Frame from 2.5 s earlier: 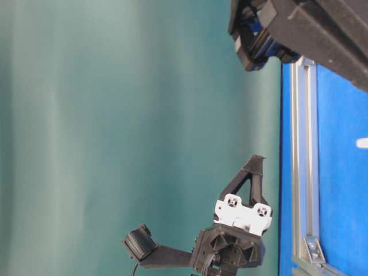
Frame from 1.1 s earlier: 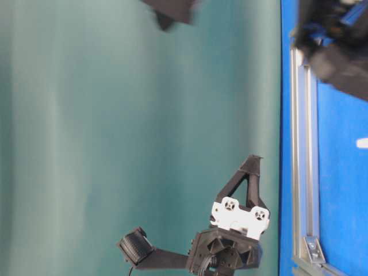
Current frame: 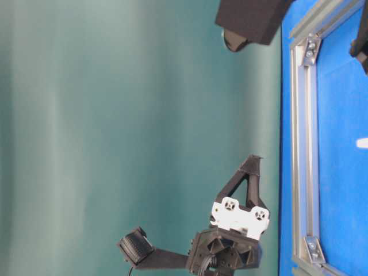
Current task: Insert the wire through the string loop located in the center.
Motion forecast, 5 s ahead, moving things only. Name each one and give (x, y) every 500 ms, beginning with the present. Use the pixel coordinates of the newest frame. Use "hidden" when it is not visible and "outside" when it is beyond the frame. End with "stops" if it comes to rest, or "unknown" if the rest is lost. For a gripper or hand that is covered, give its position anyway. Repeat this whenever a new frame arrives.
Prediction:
robot's right gripper: outside outside outside outside outside outside outside outside outside (342, 26) (339, 28)

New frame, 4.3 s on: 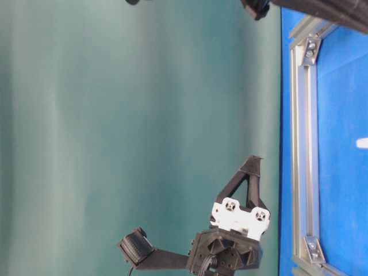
robot's left gripper: (247, 172) (247, 172) (247, 172) (247, 172) (247, 172) (246, 172) (247, 172) (247, 172) (249, 170) (254, 180) (275, 216)
robot's right gripper: (352, 15) (340, 28) (340, 28) (340, 28) (340, 28) (338, 38) (354, 99) (357, 116) stops

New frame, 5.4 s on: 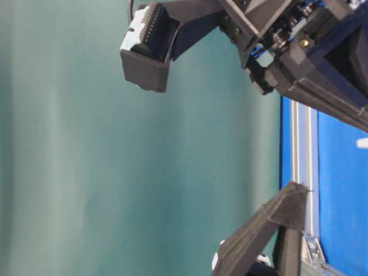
robot's left gripper: (280, 214) (285, 214) (365, 209) (367, 204) outside outside outside (367, 196) outside outside outside
robot's right gripper: (356, 117) (356, 117) (356, 117) (356, 117) (356, 117) (356, 117) (356, 117) (358, 116) (354, 117) (341, 90) (323, 87)

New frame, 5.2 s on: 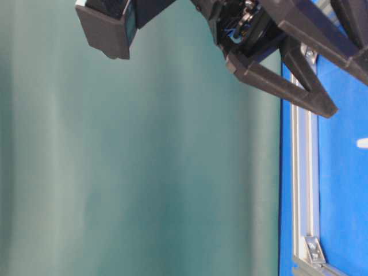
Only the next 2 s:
robot's right gripper: (321, 87) (323, 86) (324, 86) (281, 76) (249, 68)

